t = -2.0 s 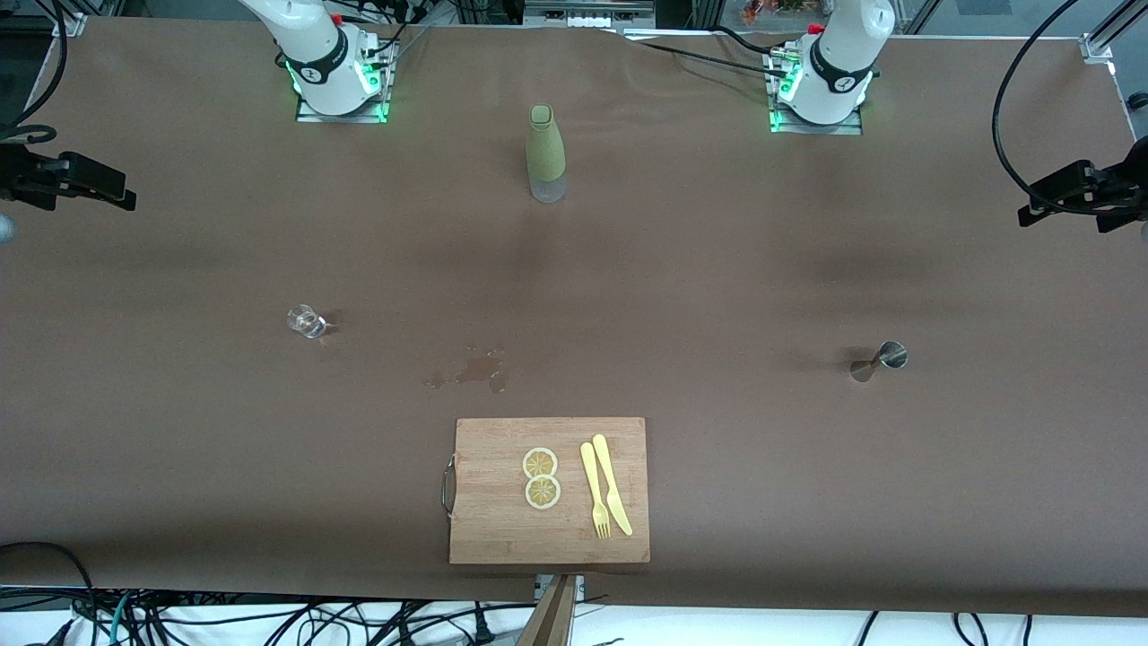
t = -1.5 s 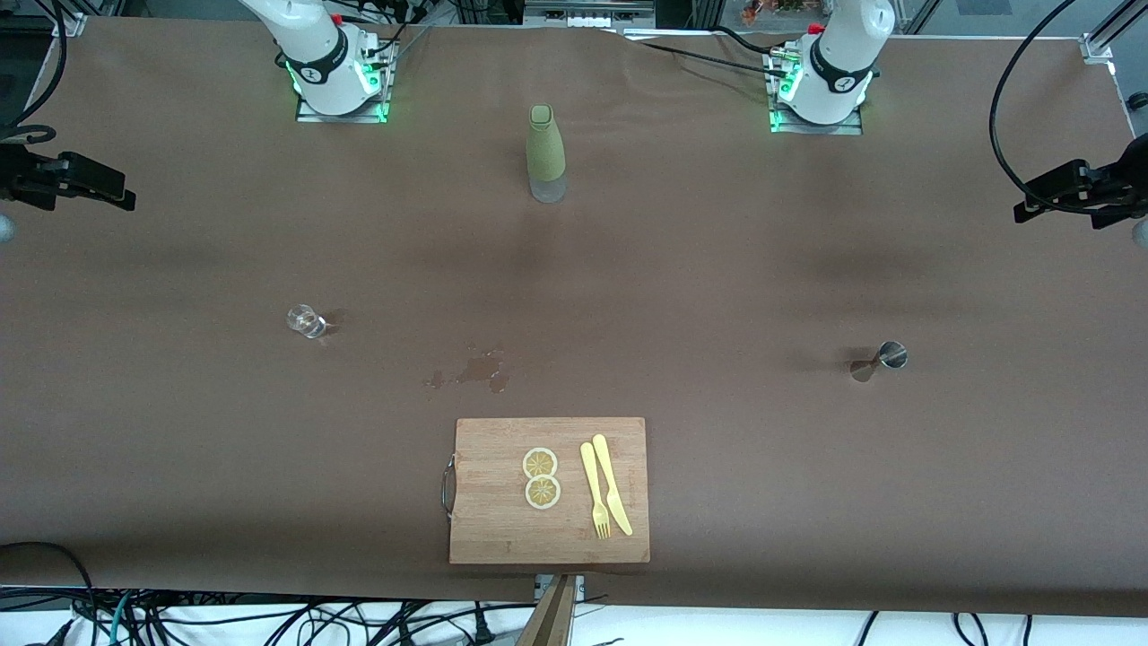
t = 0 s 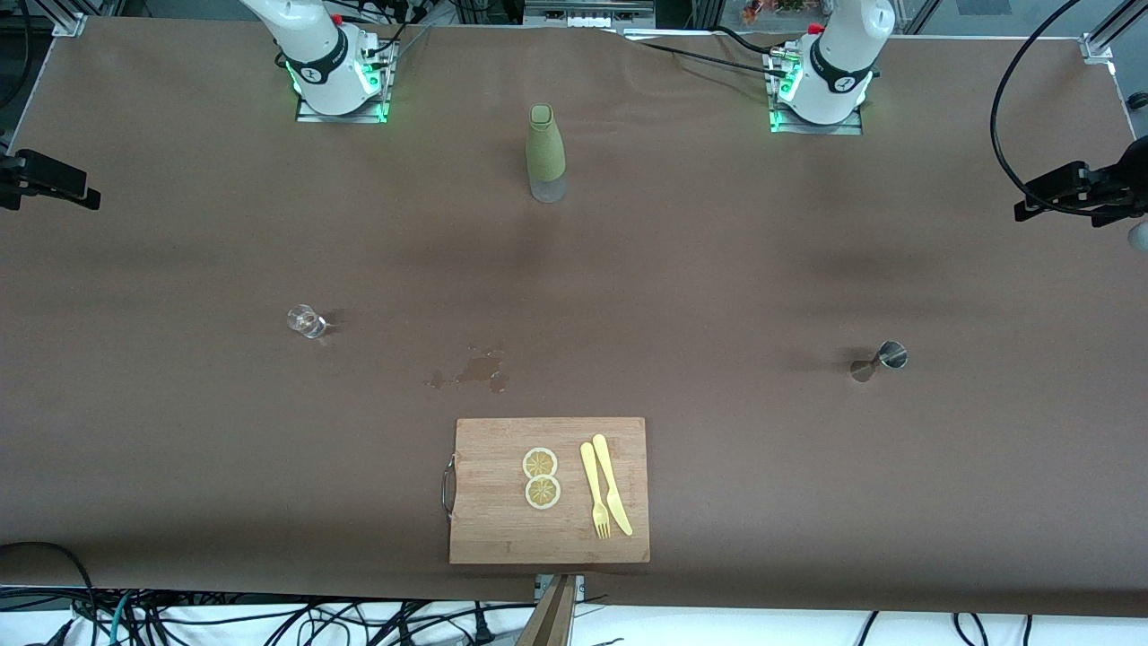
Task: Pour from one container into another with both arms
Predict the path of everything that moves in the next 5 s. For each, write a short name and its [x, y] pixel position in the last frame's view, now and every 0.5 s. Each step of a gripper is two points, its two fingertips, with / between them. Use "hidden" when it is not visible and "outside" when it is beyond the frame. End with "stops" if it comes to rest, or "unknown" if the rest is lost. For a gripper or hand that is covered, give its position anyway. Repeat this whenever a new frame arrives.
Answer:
robot's left gripper: [1018, 215]/[1090, 220] [1015, 213]/[1087, 210] [1016, 213]/[1088, 209] [1026, 248]/[1093, 267] [1007, 289]/[1051, 327] [968, 311]/[983, 360] [927, 327]/[936, 375] [885, 330]/[893, 376] [876, 342]/[886, 387] [867, 353]/[874, 385] [867, 363]/[870, 376]
robot's right gripper: [19, 202]/[93, 202] [16, 204]/[90, 200] [13, 211]/[87, 198] [15, 215]/[89, 202] [38, 229]/[108, 215] [46, 229]/[112, 209] [58, 243]/[112, 208] [137, 290]/[159, 243] [196, 330]/[203, 283] [240, 351]/[246, 304] [263, 366]/[273, 318]

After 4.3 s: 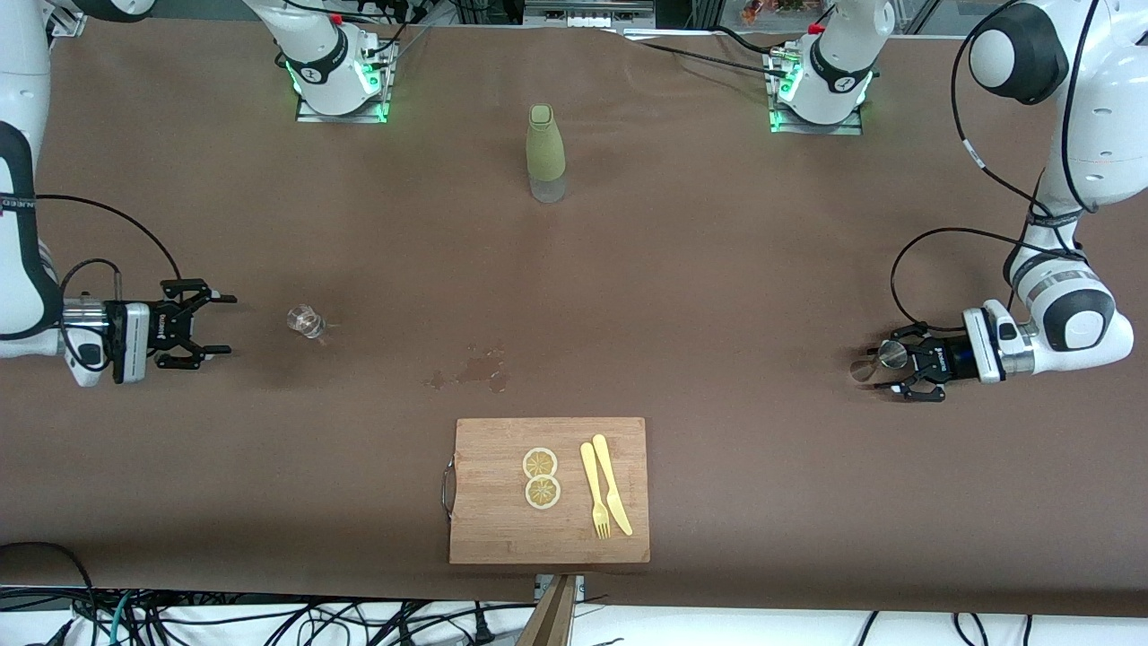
small clear glass: [308, 321] [308, 321] [308, 321] [308, 321] [308, 321] [308, 321] [308, 321] [312, 322] [323, 335] [335, 352] [348, 370]
metal jigger: [879, 362] [879, 362] [880, 363] [902, 365] [866, 367] [807, 369] [723, 370] [638, 360] [580, 352] [530, 347] [481, 342]
robot's left gripper: [867, 353]/[874, 385] [867, 361]/[871, 379] [867, 364]/[870, 375] [887, 369]/[890, 380] [856, 368]/[857, 380] [812, 362]/[812, 374] [722, 364]/[722, 376] [648, 357]/[649, 368] [554, 328]/[556, 339] [509, 324]/[512, 335] [478, 331]/[482, 342]
robot's right gripper: [229, 347]/[234, 301] [259, 361]/[266, 313] [277, 365]/[286, 318] [295, 349]/[302, 304] [300, 348]/[307, 303] [318, 348]/[323, 303] [330, 345]/[335, 305] [338, 337]/[340, 313] [350, 340]/[352, 326] [364, 356]/[365, 344] [376, 384]/[377, 371]

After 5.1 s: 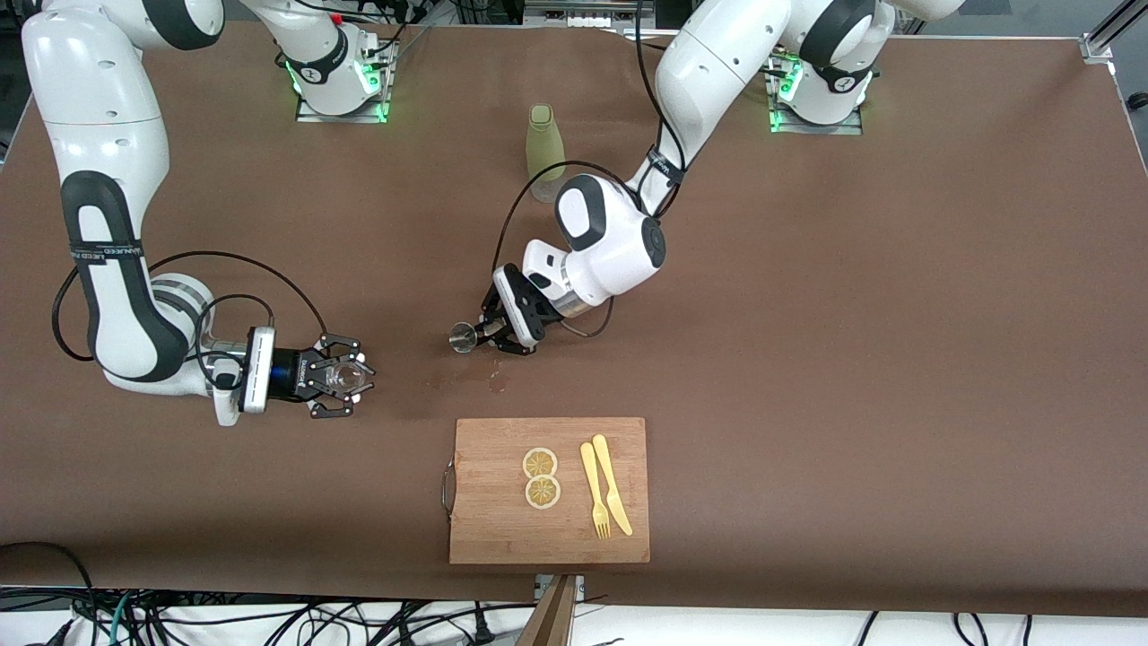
small clear glass: [352, 375] [364, 377] [376, 375] [388, 374] [400, 372] [410, 370] [421, 368] [429, 367] [432, 372] stops
metal jigger: [466, 341] [453, 336] [453, 341] [457, 349] [460, 356] [467, 363] [474, 370] [480, 376] stops
robot's left gripper: [474, 330]/[479, 340] [458, 324]/[464, 334] [458, 336]/[464, 345] [468, 345]/[474, 355] [468, 345]/[474, 355] [469, 347]/[475, 357] [475, 355]/[482, 365] [485, 364]/[492, 373] stops
robot's right gripper: [381, 386]/[383, 373] [395, 385]/[395, 371] [418, 376]/[419, 363] [420, 377]/[420, 364] [430, 375]/[430, 362] [440, 378]/[440, 365] [449, 374]/[448, 361] [454, 372]/[454, 359] [454, 378]/[454, 365] stops

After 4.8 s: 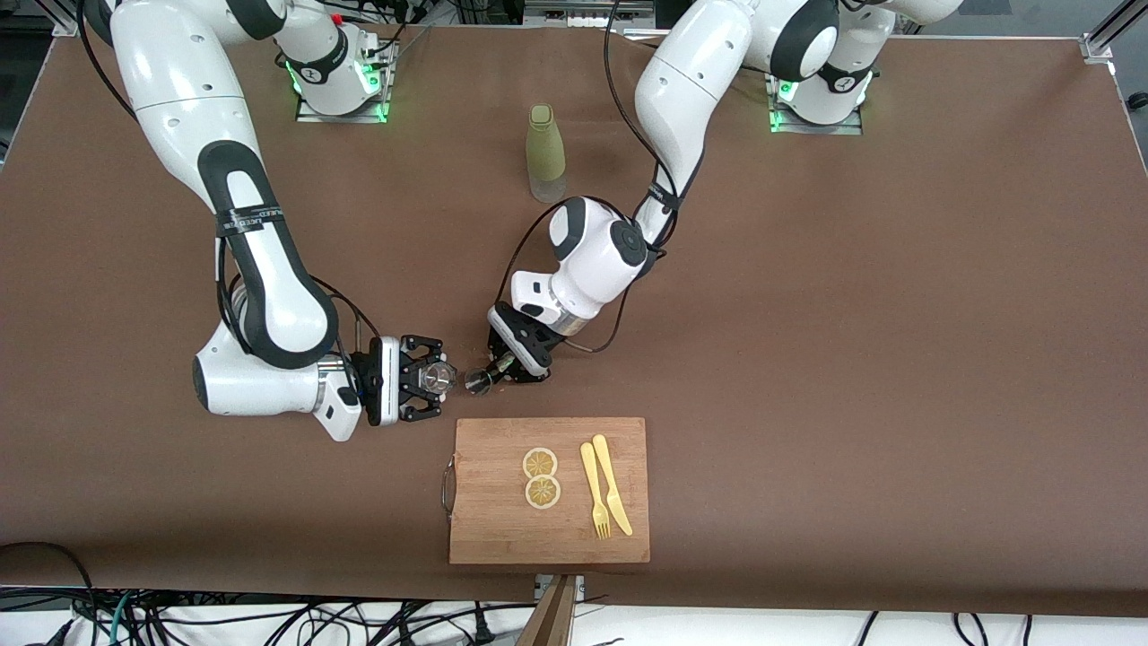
small clear glass: [436, 377] [443, 378] [445, 377] [449, 376] [452, 373] [456, 371] [458, 370] [460, 370] [459, 371] [453, 375] [434, 386]

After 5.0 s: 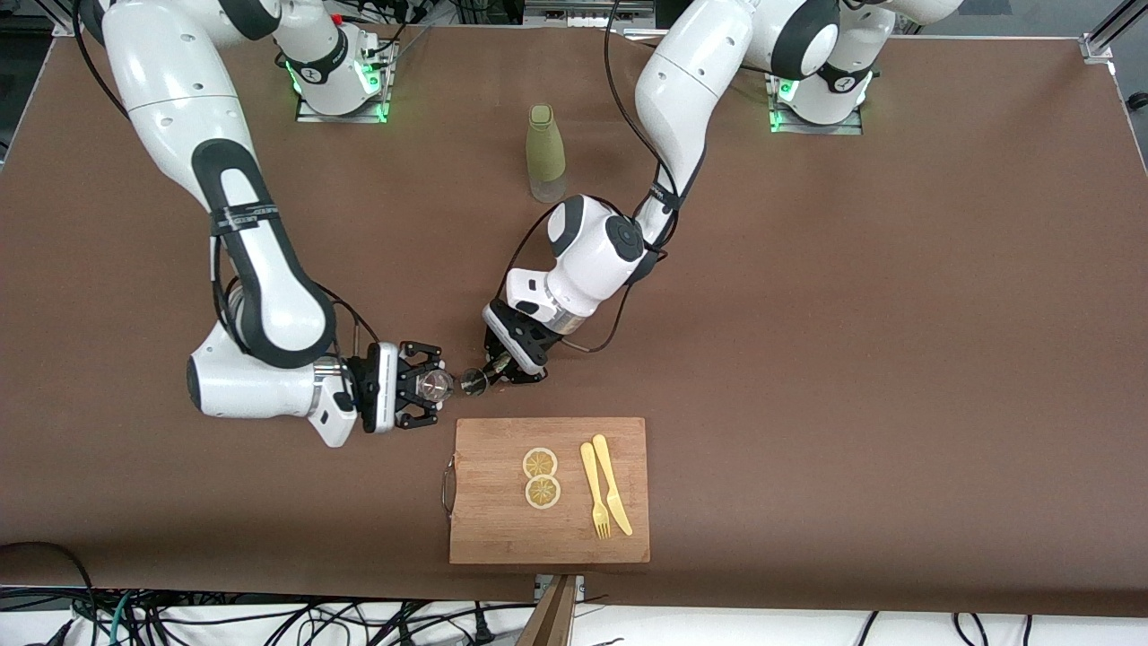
small clear glass: [434, 386] [408, 386] [373, 377] [342, 363] [325, 355] stops
metal jigger: [479, 382] [493, 399] [549, 419] [628, 401] [730, 349] [829, 311] [861, 302] stops
robot's left gripper: [485, 369]/[492, 378] [499, 390]/[506, 400] [553, 408]/[559, 420] [630, 392]/[632, 406] [725, 339]/[721, 352] [827, 301]/[822, 312] [852, 296]/[847, 306] [849, 296]/[845, 305] [847, 300]/[843, 309] [857, 297]/[845, 322] [947, 308]/[933, 351]
robot's right gripper: [457, 391]/[458, 378] [435, 393]/[435, 380] [399, 388]/[399, 375] [371, 374]/[372, 363] [355, 365]/[356, 354] [357, 365]/[359, 353] [350, 372]/[354, 351] [333, 383]/[342, 339] [306, 378]/[317, 334] [262, 381]/[275, 334] [206, 404]/[219, 350]

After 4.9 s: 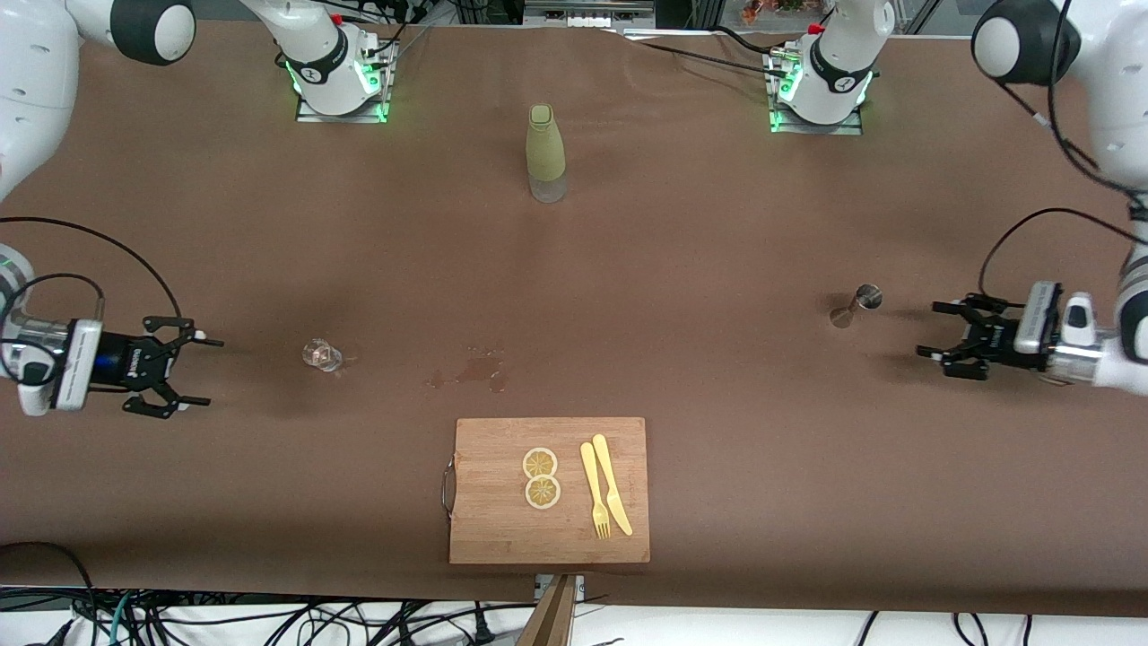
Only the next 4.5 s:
robot's left gripper: [932, 307]/[917, 348] [1032, 292]/[1029, 351] [1043, 226]/[1083, 289] [1031, 244]/[1086, 297] [1009, 214]/[1083, 229] [997, 195]/[1073, 195] [990, 202]/[1065, 201] stops
robot's right gripper: [212, 400]/[224, 347] [211, 416]/[225, 364] [235, 402]/[270, 365] [167, 330]/[226, 308] [64, 228]/[134, 213] outside/[63, 191] outside/[69, 180] [48, 197]/[124, 196] [52, 189]/[127, 188] [39, 189]/[117, 190]

